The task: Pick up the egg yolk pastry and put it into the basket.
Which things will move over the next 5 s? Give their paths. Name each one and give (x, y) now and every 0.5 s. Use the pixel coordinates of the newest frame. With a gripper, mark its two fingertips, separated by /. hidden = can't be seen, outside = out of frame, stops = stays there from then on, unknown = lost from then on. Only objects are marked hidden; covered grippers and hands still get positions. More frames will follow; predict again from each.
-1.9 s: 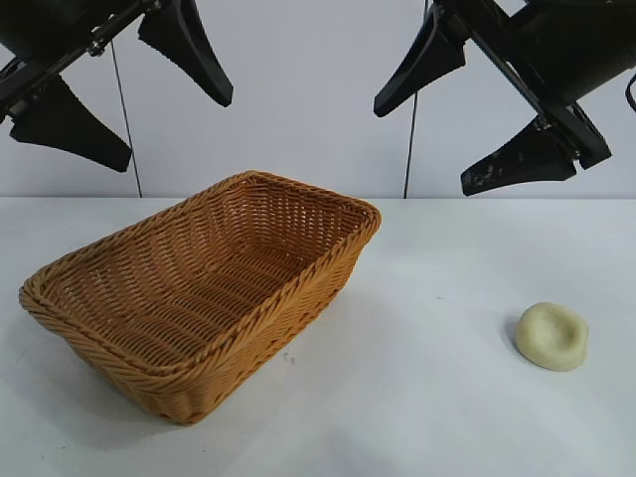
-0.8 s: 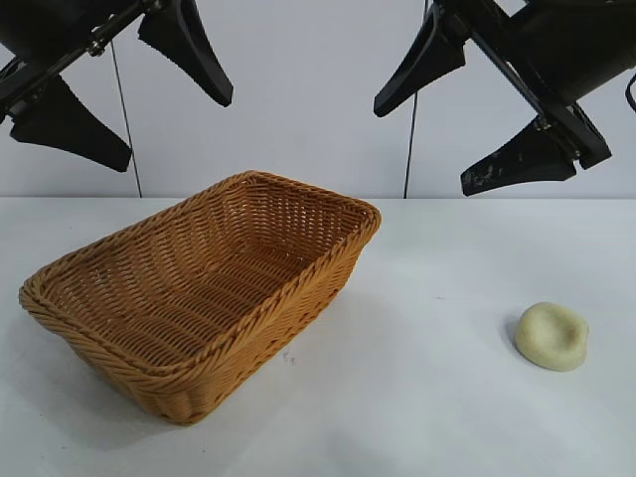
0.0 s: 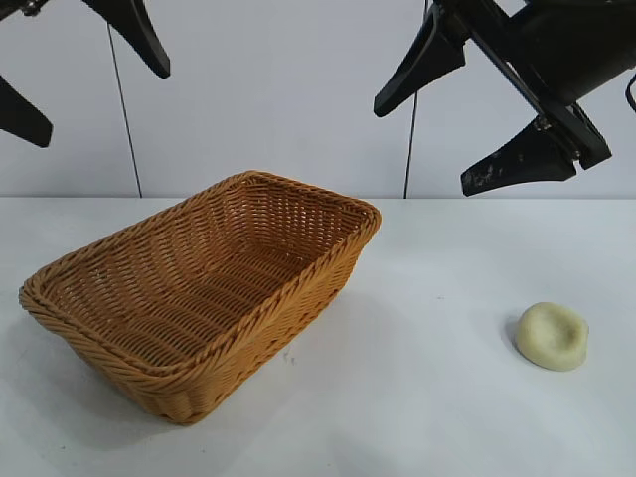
wicker basket: (202, 291) (202, 291) (202, 291) (202, 291) (215, 284) (242, 254) (273, 259) (285, 280) (283, 287) (281, 294) (281, 294)
left gripper: (48, 142)/(166, 76) (10, 239)/(126, 166) (30, 354)/(141, 265) (67, 409)/(163, 317) (92, 375)/(135, 325) (84, 285)/(115, 280) (95, 257)/(133, 267) (108, 264)/(160, 263) (104, 251)/(181, 232) (97, 236)/(197, 201) (35, 207)/(93, 185)

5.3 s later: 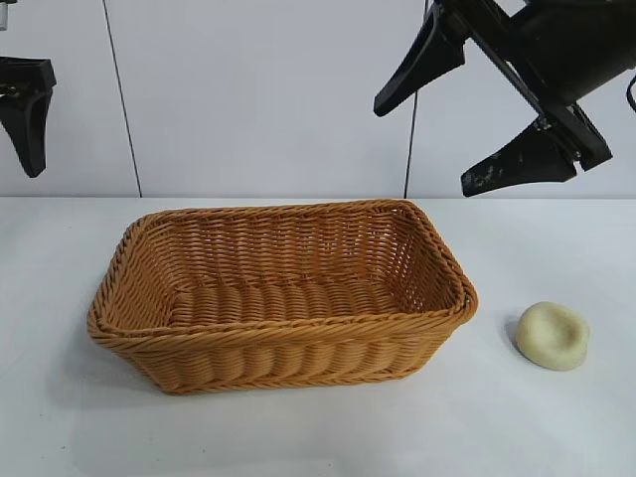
pale yellow egg yolk pastry: (552, 336) (552, 336) (552, 336) (552, 336) (552, 336) (552, 336) (552, 336) (552, 336) (557, 334) (562, 232) (528, 156)
right gripper: (378, 113)/(464, 191) (378, 113)/(464, 191) (378, 113)/(464, 191) (378, 113)/(464, 191) (387, 119)/(477, 191) (427, 141)/(530, 192) (540, 216)/(634, 243) (516, 309)/(623, 329) (539, 340)/(597, 338) (550, 239)/(593, 228) (516, 163)/(558, 151)

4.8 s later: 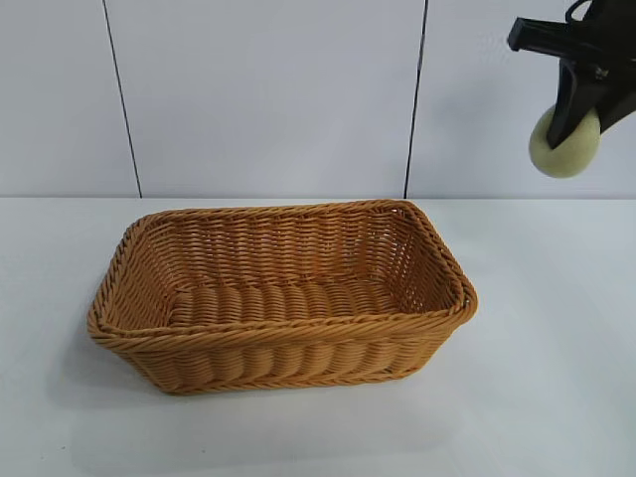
pale yellow egg yolk pastry: (564, 140) (451, 189) (338, 239) (274, 276) (274, 293) stops
right gripper: (552, 147)/(595, 134) (440, 197)/(478, 186) (329, 247)/(362, 237) (266, 260)/(321, 252) (295, 222)/(393, 216) (421, 170)/(514, 169) (547, 118)/(634, 121) outside outside outside outside

